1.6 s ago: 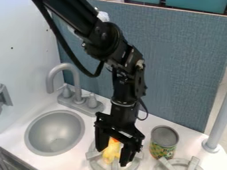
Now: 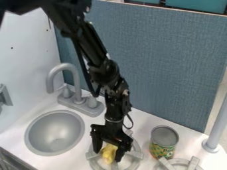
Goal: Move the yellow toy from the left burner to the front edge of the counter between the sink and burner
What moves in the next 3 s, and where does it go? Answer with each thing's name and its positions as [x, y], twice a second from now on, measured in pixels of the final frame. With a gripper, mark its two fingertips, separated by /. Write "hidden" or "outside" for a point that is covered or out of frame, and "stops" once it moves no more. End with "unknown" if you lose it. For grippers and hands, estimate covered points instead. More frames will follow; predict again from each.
yellow toy duck: [111, 150] [96, 151] [81, 151] [57, 151] [60, 159] [73, 165] [75, 165]
black robot gripper: [97, 152]/[117, 161] [86, 154]/[102, 162] [74, 156]/[86, 163] [52, 158]/[62, 163] [54, 166]/[64, 169] [64, 169]/[79, 169] [62, 167]/[82, 169]

